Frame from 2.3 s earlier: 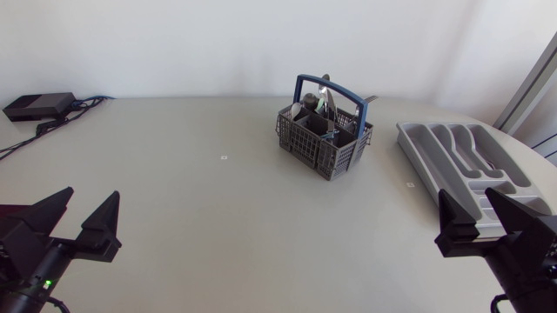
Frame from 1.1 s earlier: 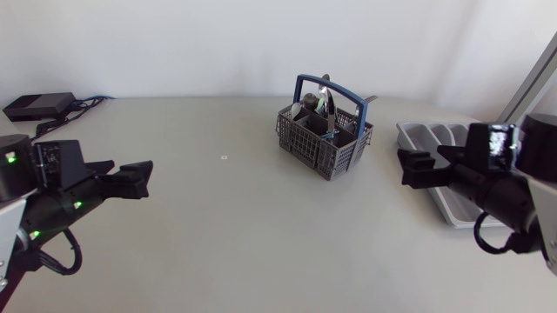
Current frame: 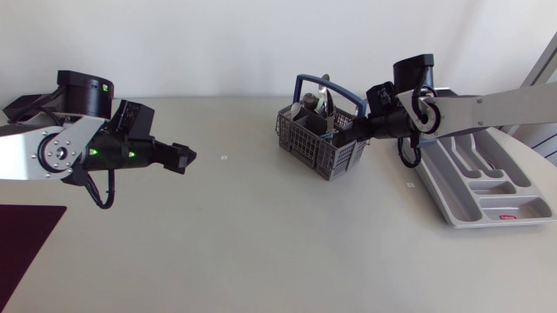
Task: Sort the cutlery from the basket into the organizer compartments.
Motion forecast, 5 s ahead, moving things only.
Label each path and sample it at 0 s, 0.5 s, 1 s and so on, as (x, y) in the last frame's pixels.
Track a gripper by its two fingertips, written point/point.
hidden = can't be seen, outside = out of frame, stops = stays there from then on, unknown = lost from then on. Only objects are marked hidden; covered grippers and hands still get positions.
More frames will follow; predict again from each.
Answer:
gray cutlery basket with blue handle: (325, 134) (331, 147) (337, 161) (344, 174) (344, 175) (340, 179) (305, 186) (275, 191) stops
blue chopstick: (326, 136) (329, 152) (332, 168) (335, 184) (338, 186) (339, 190) (320, 199) (301, 202) (303, 197) stops
blue chopstick: (323, 137) (326, 154) (329, 170) (332, 186) (334, 188) (336, 192) (315, 200) (294, 205) stops
steel table knife: (331, 120) (336, 135) (342, 150) (347, 165) (349, 166) (349, 168) (322, 176) (297, 181) stops
robot's left gripper: (168, 153)/(198, 162) (177, 156)/(206, 167) (203, 158)/(228, 172) (253, 140)/(262, 145) (285, 145)/(286, 145) (291, 160)/(291, 160) (256, 184)/(256, 184) (218, 209)/(218, 209) (220, 203)/(220, 203) (211, 182)/(212, 184) (228, 202)/(229, 205)
robot's right gripper: (352, 131)/(358, 129) (359, 158)/(365, 156) (374, 193)/(391, 185) (401, 198)/(410, 193) (402, 200)/(404, 199) (389, 198)/(390, 198) (361, 192)/(362, 191) (328, 174)/(329, 173) (341, 173)/(345, 171) (355, 192)/(367, 183) (341, 194)/(353, 185)

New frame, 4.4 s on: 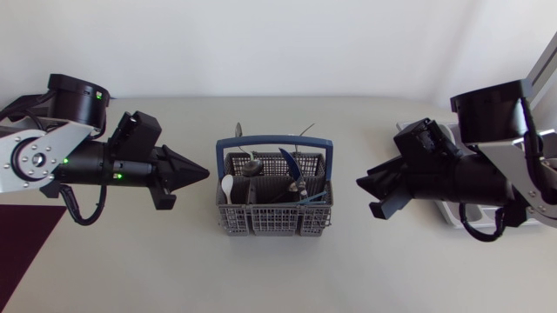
blue chopstick: (305, 200) (305, 200) (305, 200) (304, 198) (303, 197) (311, 193) (323, 187) (326, 184) (329, 178) (333, 165) (341, 141)
robot's left gripper: (209, 180)/(210, 182) (224, 198)/(225, 201) (235, 202)/(236, 206) (238, 204)/(239, 208) (240, 204)/(242, 209) (242, 204)/(245, 213) (263, 193)/(269, 215) (280, 190)/(287, 218) (289, 198)/(290, 203) (294, 184)/(295, 185) (323, 182)/(324, 183)
robot's right gripper: (356, 184)/(368, 175) (345, 192)/(356, 182) (322, 200)/(334, 191) (315, 199)/(321, 195) (316, 197)/(316, 197) (340, 192)/(340, 192) (374, 183)/(374, 183) (375, 189)/(375, 188) (372, 191)/(372, 191) (374, 171)/(388, 152) (323, 161)/(341, 147)

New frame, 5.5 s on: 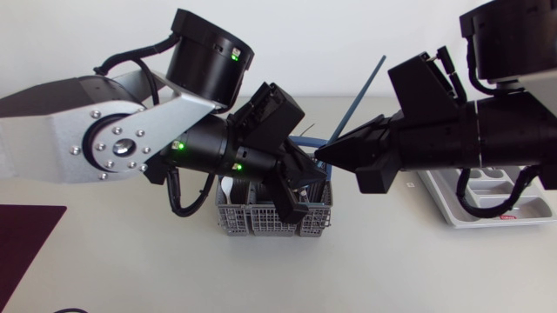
blue chopstick: (349, 116) (394, 120) (445, 140) (469, 162) (463, 167) (444, 167) (436, 177) (436, 178) (436, 178) (436, 178) hidden
robot's left gripper: (323, 184)/(323, 185) (297, 149)/(317, 177) (300, 154)/(315, 195) (308, 173)/(314, 214) (301, 181)/(306, 222) (299, 182)/(303, 222) (308, 188)/(310, 226) (315, 202)/(315, 225) (318, 206)/(319, 217) (319, 209)/(319, 213) (308, 174)/(308, 175)
robot's right gripper: (314, 157)/(318, 155) (346, 150)/(347, 150) (424, 167)/(424, 167) (459, 177)/(460, 177) (454, 189)/(455, 189) (436, 175)/(437, 174) (427, 185)/(442, 183) (441, 180)/(469, 174) (442, 182)/(473, 173) (433, 183)/(463, 173) (416, 187)/(445, 172)

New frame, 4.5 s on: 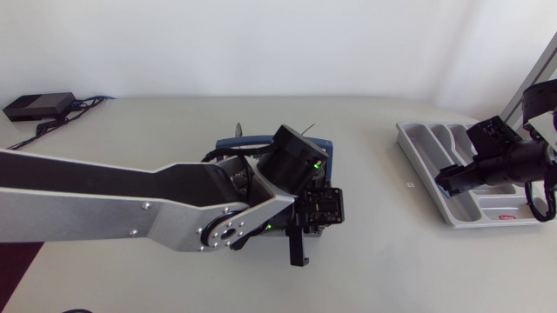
blue chopstick: hidden hidden (272, 156) (281, 153) (289, 150) (315, 148) (366, 149) (417, 149) (446, 155) (460, 165) (450, 175)
robot's left gripper: (319, 209)/(319, 213) (308, 174)/(308, 175) (291, 133)/(291, 133) (301, 96)/(301, 96) (302, 101)/(302, 101) (303, 98)/(303, 98) (258, 35)/(281, 31) (229, 78)/(255, 94) (210, 125)/(233, 160) (233, 153)/(253, 192) (260, 158)/(281, 191)
robot's right gripper: (433, 183)/(463, 173) (416, 187)/(445, 172) (370, 176)/(397, 152) (317, 177)/(337, 153) (284, 180)/(297, 163) (283, 176)/(284, 174) (294, 186)/(294, 186) (397, 171)/(398, 170) (449, 182)/(450, 182) (452, 184)/(453, 183) (446, 189)/(447, 189)

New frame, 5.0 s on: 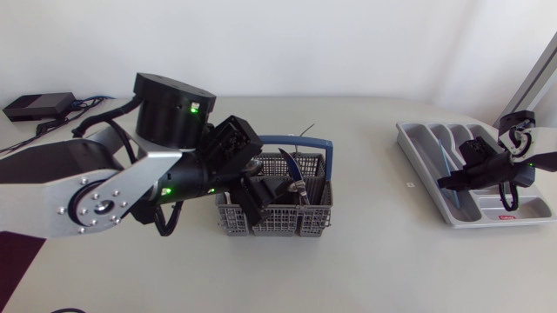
blue chopstick: (450, 175) (448, 184) (446, 193) stops
steel table knife: (297, 180) (297, 180) (297, 180) (297, 180) (297, 180) (297, 180) (300, 179) (306, 179) (310, 179) stops
robot's left gripper: (260, 158)/(281, 191) (266, 155)/(288, 185) (275, 161)/(297, 191) (287, 168)/(308, 200) (284, 166)/(305, 197) (279, 169)/(303, 199) (289, 161)/(313, 190) (305, 165)/(326, 191) (307, 161)/(322, 176) (322, 175)/(332, 187) (323, 183)/(331, 193)
robot's right gripper: (446, 189)/(447, 189) (444, 194)/(450, 193) (444, 186)/(472, 180) (436, 190)/(464, 183) (434, 193)/(463, 186) (432, 195)/(461, 188) (432, 195)/(461, 188) (431, 198)/(459, 190) stops

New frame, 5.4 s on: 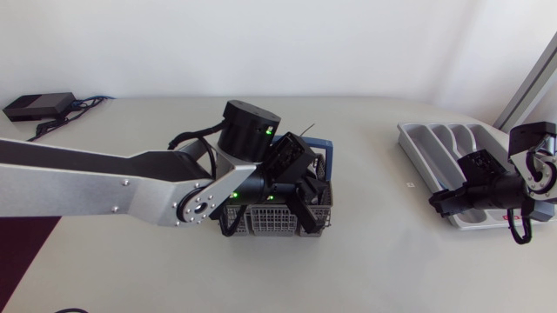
steel table knife: (313, 180) (312, 180) (305, 172) (300, 149) (305, 131) (310, 129) (324, 132) (344, 133) (381, 136) (473, 140) (515, 133)
robot's left gripper: (323, 191)/(326, 194) (321, 192)/(321, 192) (312, 177)/(312, 177) (311, 151)/(311, 151) (319, 132)/(319, 132) (328, 132)/(328, 132) (325, 132)/(325, 132) (311, 120)/(324, 128) (257, 58)/(298, 82) (270, 127)/(300, 171) (273, 148)/(298, 191)
robot's right gripper: (427, 204)/(455, 195) (426, 204)/(453, 195) (421, 197)/(449, 186) (384, 191)/(407, 166) (337, 196)/(354, 161) (309, 199)/(321, 172) (309, 195)/(310, 192) (310, 200)/(311, 198) (374, 184)/(375, 183) (466, 176)/(467, 175) (514, 160)/(515, 160)

